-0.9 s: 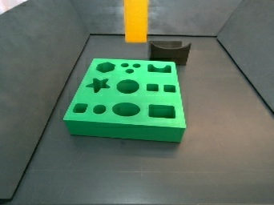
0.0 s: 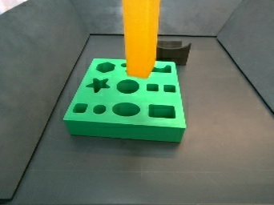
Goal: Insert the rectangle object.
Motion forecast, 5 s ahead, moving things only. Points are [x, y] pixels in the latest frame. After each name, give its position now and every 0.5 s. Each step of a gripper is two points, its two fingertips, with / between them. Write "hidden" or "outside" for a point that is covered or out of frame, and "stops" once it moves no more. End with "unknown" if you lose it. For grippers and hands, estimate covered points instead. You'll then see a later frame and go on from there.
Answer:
orange rectangular block: [141, 27] [139, 32] [139, 38] [152, 46] [164, 54] [170, 57] [165, 63] [169, 73] [165, 75] [172, 78] [179, 80]
gripper: outside outside [157, 4]/outside [163, 12]/[150, 4] [172, 32]/[165, 20] [183, 43]/[180, 30] [172, 53]/[171, 41] [177, 63]/[177, 51] [175, 67]/[175, 54] [187, 72]/[185, 59] [195, 72]/[191, 60]

